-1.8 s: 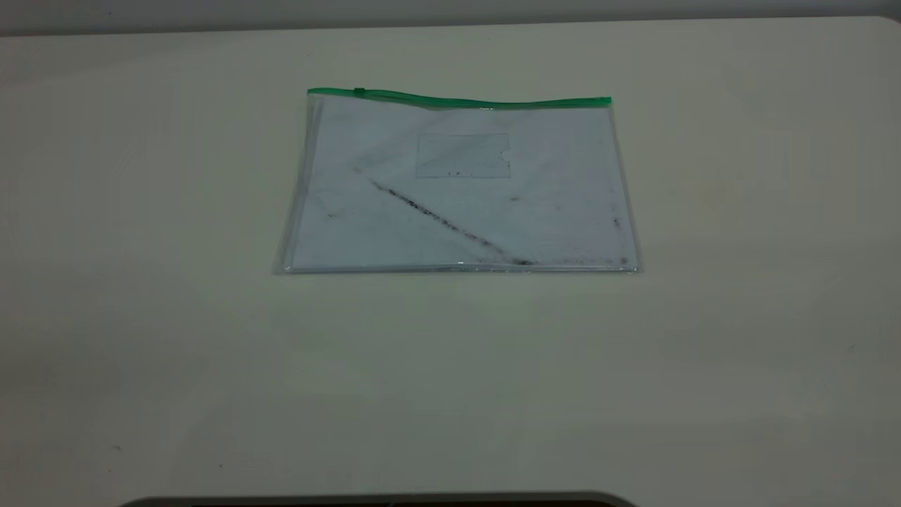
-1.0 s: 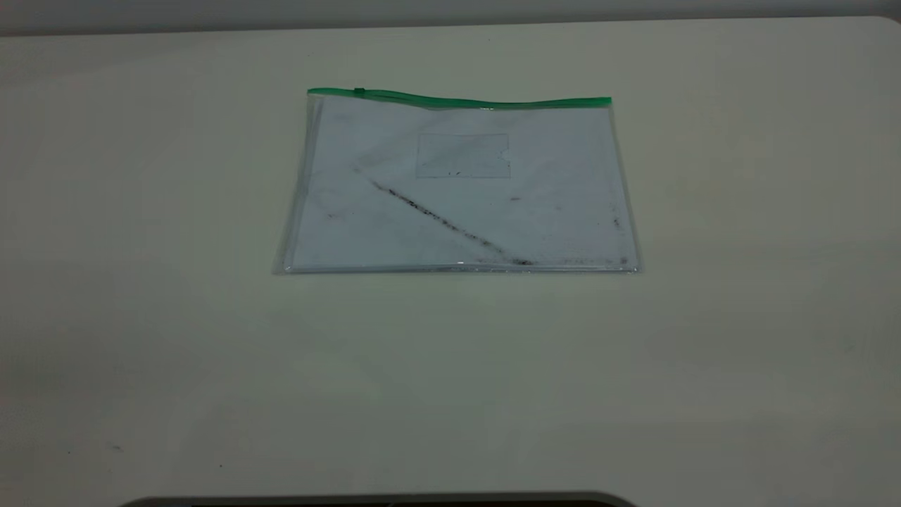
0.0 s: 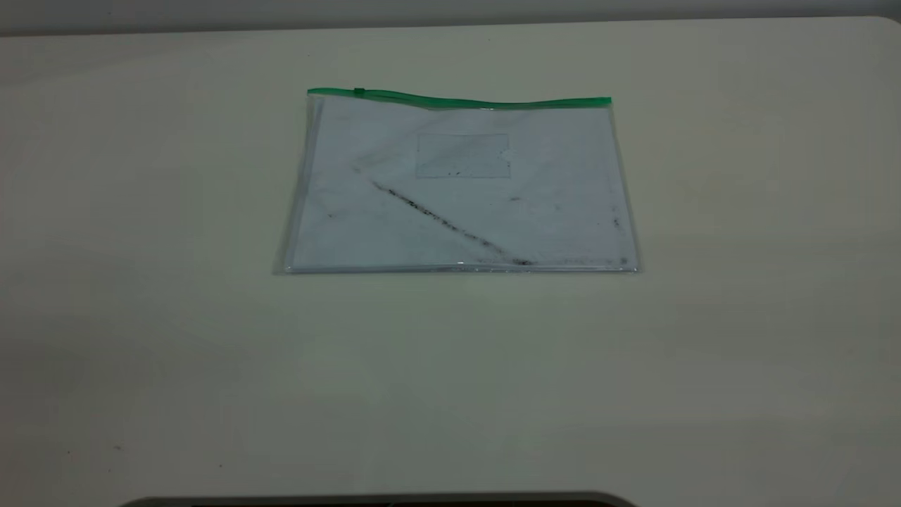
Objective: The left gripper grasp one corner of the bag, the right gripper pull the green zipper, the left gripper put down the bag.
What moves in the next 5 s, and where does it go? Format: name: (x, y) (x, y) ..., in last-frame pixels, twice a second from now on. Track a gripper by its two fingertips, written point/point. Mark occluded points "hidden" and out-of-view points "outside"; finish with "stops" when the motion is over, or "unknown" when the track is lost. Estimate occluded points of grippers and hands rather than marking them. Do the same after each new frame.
clear document bag with green zipper: (462, 182) (462, 182) (462, 182) (462, 182) (462, 182) (462, 182) (462, 182) (462, 181) (462, 179) (460, 172) (477, 166)
robot's left gripper: outside outside outside (91, 60)/(142, 60) (221, 65)/(251, 58) (280, 90)/(303, 79) (307, 110)/(330, 100) (334, 120)/(356, 110) (350, 121)/(357, 118) (361, 79)/(363, 79) (425, 29)/(427, 30)

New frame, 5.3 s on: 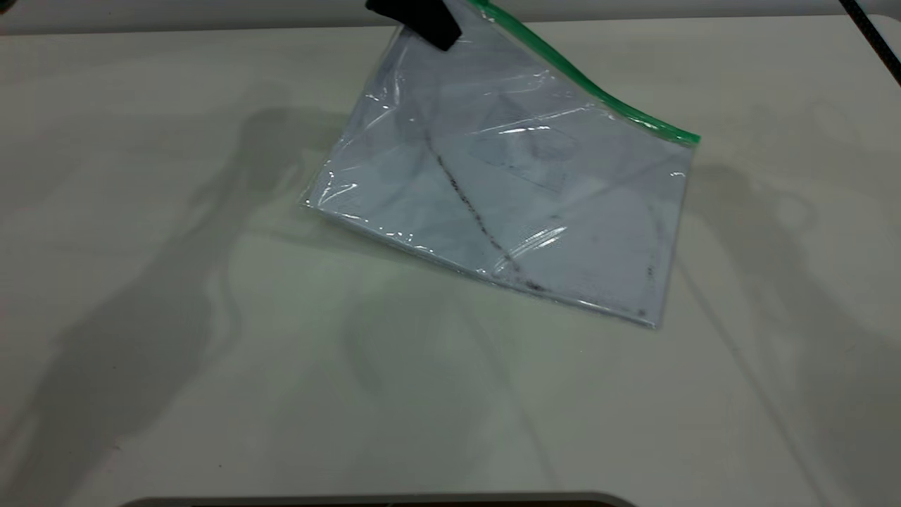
clear document bag with green zipper: (505, 165) (519, 163) (529, 162) (532, 166) (529, 166) (528, 166) (533, 164) (528, 161) (527, 161) (518, 153) (496, 134)
robot's left gripper: (456, 41)/(458, 42) (478, 26)/(479, 28) (491, 25)/(491, 28) (492, 30)/(493, 33) (491, 31)/(491, 34) (491, 30)/(491, 33) (499, 25)/(500, 28) (495, 17)/(496, 20) (493, 19)/(493, 22) (492, 19)/(492, 22) outside
robot's right gripper: outside outside outside outside outside outside (511, 4)/outside outside outside outside outside

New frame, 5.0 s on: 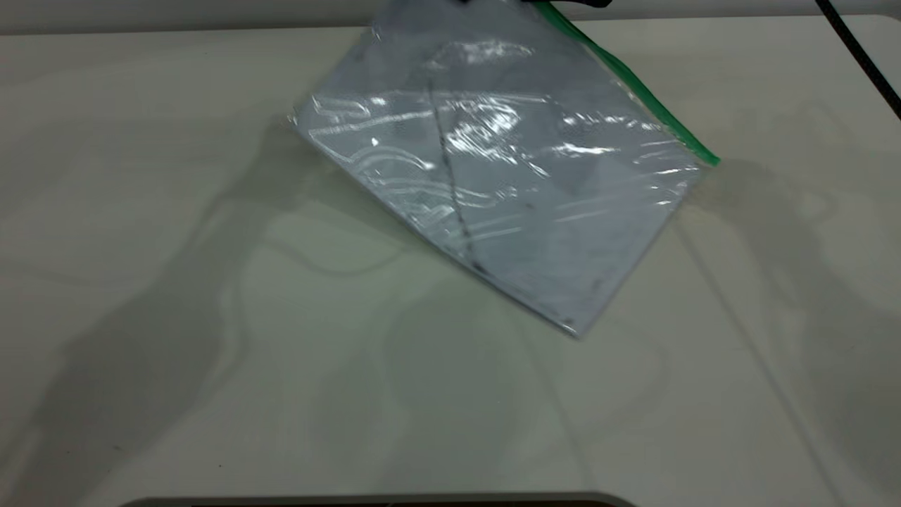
clear document bag with green zipper: (500, 137) (462, 108) (445, 93) (452, 84) (457, 84) (453, 109) (467, 162) (486, 197) (489, 206) stops
robot's left gripper: outside outside outside outside outside outside (438, 37)/(439, 39) outside outside outside outside
robot's right gripper: outside (535, 16)/(537, 14) (580, 68)/(582, 67) (614, 104)/(615, 103) (659, 120)/(660, 119) (656, 106)/(672, 101) outside outside outside outside outside

